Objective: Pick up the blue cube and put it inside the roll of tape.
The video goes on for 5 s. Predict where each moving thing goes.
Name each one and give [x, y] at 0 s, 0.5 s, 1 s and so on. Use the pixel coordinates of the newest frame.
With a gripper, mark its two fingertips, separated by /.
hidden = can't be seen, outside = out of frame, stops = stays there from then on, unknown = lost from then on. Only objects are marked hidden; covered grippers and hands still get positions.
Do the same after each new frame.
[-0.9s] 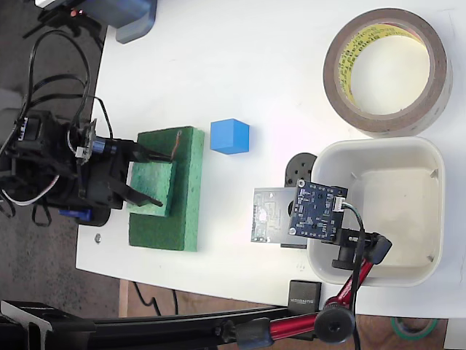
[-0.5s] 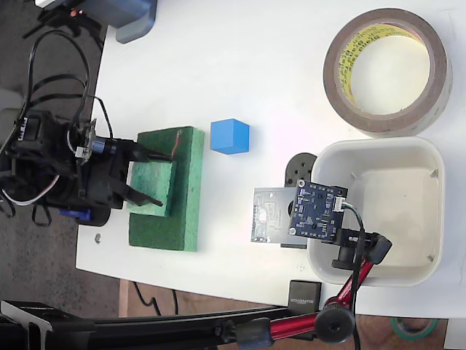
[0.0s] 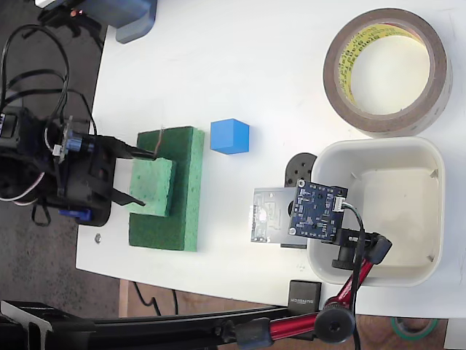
blue cube: [229, 136] [229, 136] [229, 136] [229, 136] [232, 137] [246, 101] [339, 66] [363, 54] [373, 61] stops
black robot gripper: [156, 156]/[145, 204] [180, 99]/[175, 147] [214, 108]/[208, 152] [237, 117]/[232, 160] [240, 120]/[238, 154] [255, 82]/[253, 120] [345, 45]/[350, 87] [366, 32]/[375, 73] [350, 43]/[355, 92] [241, 96]/[234, 149] [160, 152]/[146, 203]

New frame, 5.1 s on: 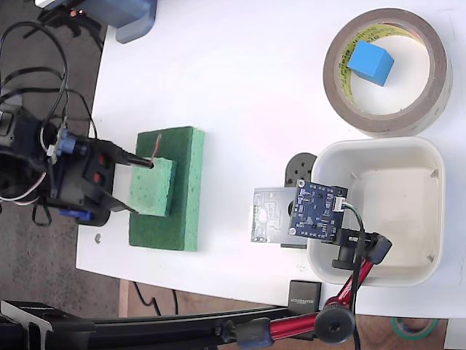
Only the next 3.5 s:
black robot gripper: [153, 165]/[138, 213] [162, 164]/[148, 210] [170, 163]/[157, 208] stops

